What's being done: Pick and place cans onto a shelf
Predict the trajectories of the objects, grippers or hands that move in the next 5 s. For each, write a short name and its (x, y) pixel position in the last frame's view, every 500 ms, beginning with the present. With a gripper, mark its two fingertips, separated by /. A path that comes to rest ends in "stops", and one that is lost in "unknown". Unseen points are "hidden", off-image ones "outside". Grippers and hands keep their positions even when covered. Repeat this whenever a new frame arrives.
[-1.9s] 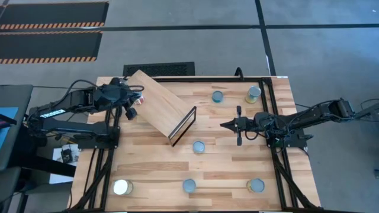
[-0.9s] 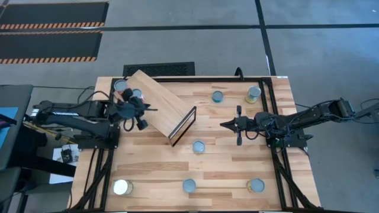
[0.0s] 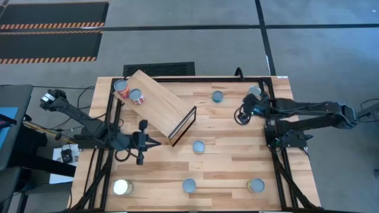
tall yellow-labeled can: (253, 95) hidden hidden hidden (215, 156) (203, 163) (194, 167) stops
robot's left gripper: (161, 144)/(161, 144) (160, 144)/(160, 144) (160, 143)/(160, 143) (160, 143)/(160, 143) (160, 144)/(160, 144) (160, 146)/(160, 146) (158, 149)/(158, 149) (158, 149)/(158, 149) (159, 153)/(159, 153) (172, 167)/(172, 167) (188, 172)/(188, 172)
robot's right gripper: (243, 106)/(246, 103) (250, 97)/(255, 94) (251, 96)/(255, 93) (246, 104)/(247, 104) (226, 150)/(226, 150) (201, 170)/(201, 170) (194, 172)/(193, 169) (199, 173)/(197, 165) (209, 150)/(209, 149) (216, 128)/(216, 128) (216, 128)/(216, 128)

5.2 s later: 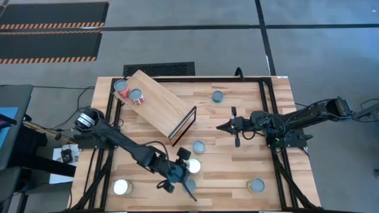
tall yellow-labeled can: (194, 167) (195, 166) (194, 163) (190, 146) (160, 112) (146, 108) (144, 106) stops
robot's left gripper: (190, 171)/(189, 173) (191, 167)/(189, 171) (192, 168)/(192, 168) (190, 150)/(190, 150) (156, 110)/(156, 110) (146, 108)/(146, 108) (145, 104)/(145, 104) (146, 103)/(147, 105) (148, 102)/(149, 105) (151, 107)/(151, 110) (157, 128)/(157, 129)

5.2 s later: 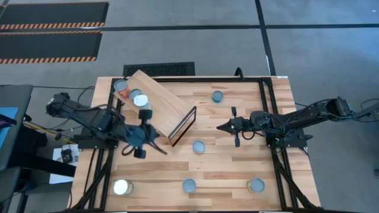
robot's left gripper: (160, 136)/(160, 136) (161, 159)/(161, 159) (162, 159)/(162, 159) (172, 172)/(172, 172) (181, 175)/(181, 175) (193, 174)/(193, 174) (195, 166)/(195, 166) (182, 176)/(182, 176) (168, 172)/(168, 172) (157, 154)/(157, 154) (154, 147)/(154, 147)
robot's right gripper: (217, 128)/(216, 127) (217, 128)/(217, 128) (216, 126)/(216, 126) (217, 132)/(217, 132) (217, 131)/(217, 130) (218, 137)/(218, 136) (218, 140)/(218, 139) (210, 152)/(209, 148) (201, 157)/(200, 150) (200, 152)/(199, 148) (198, 163)/(198, 162)

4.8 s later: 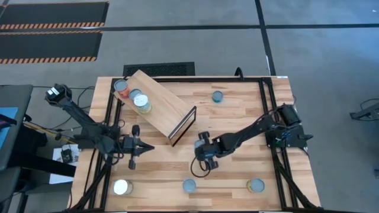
short yellow-green can: (200, 146) (182, 145) (166, 122) (161, 117) (159, 116) stops
robot's left gripper: (154, 148)/(154, 148) (154, 146)/(154, 146) (154, 149)/(154, 149) (154, 149)/(154, 149) (154, 149)/(154, 149) (154, 149)/(154, 149) (154, 149)/(154, 149) (153, 155)/(153, 155) (151, 150)/(151, 150) (146, 151)/(146, 151) (159, 174)/(159, 174)
robot's right gripper: (200, 154)/(200, 154) (182, 150)/(182, 150) (166, 123)/(166, 123) (159, 121)/(159, 120) (157, 121)/(157, 120) (157, 123)/(156, 118) (163, 122)/(162, 120) (182, 122)/(182, 122) (210, 107)/(210, 106) (211, 123)/(211, 122) (210, 128)/(210, 127)

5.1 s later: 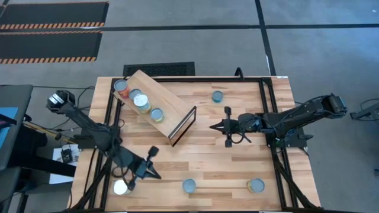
short green and orange can: (189, 186) (189, 186) (189, 186) (189, 186) (189, 183) (189, 179) (183, 152) (169, 102) (158, 78) hidden hidden
robot's left gripper: (161, 178)/(161, 178) (171, 183)/(171, 183) (180, 182)/(177, 186) (182, 183)/(179, 188) (188, 187)/(185, 192) (186, 186)/(186, 186) (184, 168)/(184, 168) (171, 101)/(171, 101) (160, 73)/(160, 73) (158, 80)/(158, 80) (153, 80)/(153, 80)

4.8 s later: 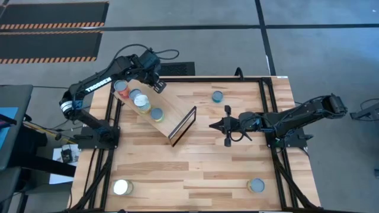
robot's left gripper: (157, 80)/(157, 80) (155, 79)/(155, 79) (153, 81)/(153, 81) (155, 87)/(155, 87) (154, 87)/(156, 88) (153, 84)/(156, 86) (153, 78)/(156, 82) (156, 103)/(157, 106) (165, 153)/(165, 153) (158, 169)/(158, 169) (157, 170)/(157, 171)
robot's right gripper: (209, 126)/(209, 126) (209, 126)/(209, 125) (209, 126)/(209, 125) (209, 126)/(209, 125) (209, 126)/(209, 125) (209, 126)/(209, 125) (209, 126)/(209, 125) (209, 126)/(209, 125) (215, 144)/(215, 144) (241, 174)/(242, 173) (254, 190)/(256, 183)

